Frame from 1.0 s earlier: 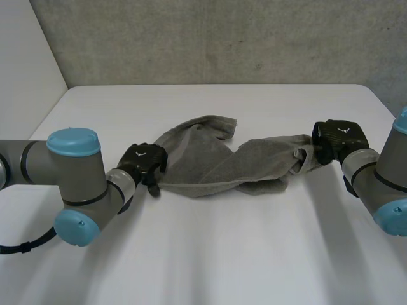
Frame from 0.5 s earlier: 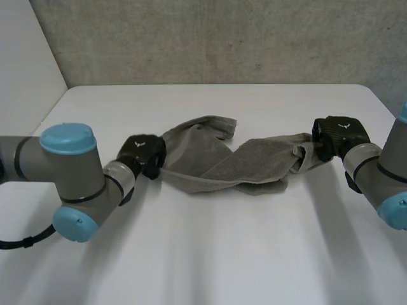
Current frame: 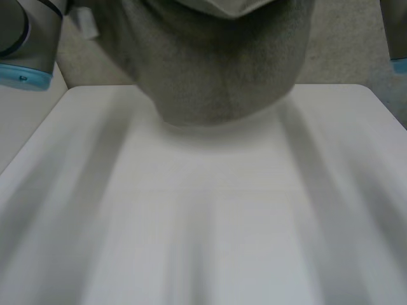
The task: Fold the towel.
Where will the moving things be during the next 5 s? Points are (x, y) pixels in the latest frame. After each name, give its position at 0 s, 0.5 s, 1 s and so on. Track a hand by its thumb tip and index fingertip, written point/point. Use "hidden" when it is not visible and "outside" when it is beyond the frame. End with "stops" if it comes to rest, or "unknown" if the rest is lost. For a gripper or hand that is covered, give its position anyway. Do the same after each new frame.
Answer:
grey towel: (205, 44) (220, 129) (235, 166) (239, 167) (231, 164) (219, 145) (203, 116) (191, 35) (197, 137) (199, 156) (202, 165)
left hand: outside (126, 189)/(134, 182) (124, 179)/(132, 172) (122, 161)/(130, 155) (118, 152)/(126, 147) (101, 116)/(109, 112) (84, 59)/(91, 54) outside (97, 146)/(105, 137) (95, 176)/(105, 165) (100, 204)/(112, 183)
right hand: outside (328, 172)/(318, 160) (335, 181)/(315, 145) (338, 216)/(306, 165) (332, 216)/(307, 180) (347, 141)/(332, 123) (349, 58)/(337, 46) outside (304, 157)/(291, 148) (331, 171)/(320, 160) (343, 181)/(333, 168)

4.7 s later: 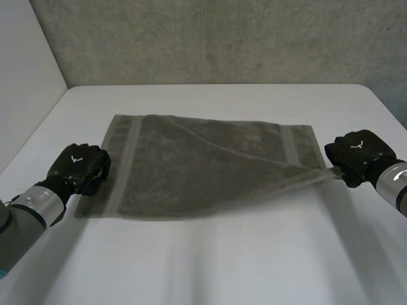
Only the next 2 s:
left hand: (93, 191)/(105, 179) (107, 216)/(119, 187) (109, 225)/(123, 189) (109, 212)/(120, 178) (105, 189)/(113, 178)
right hand: (344, 178)/(335, 165) (341, 185)/(331, 171) (339, 189)/(329, 175) (336, 194)/(326, 179) (336, 193)/(326, 179)

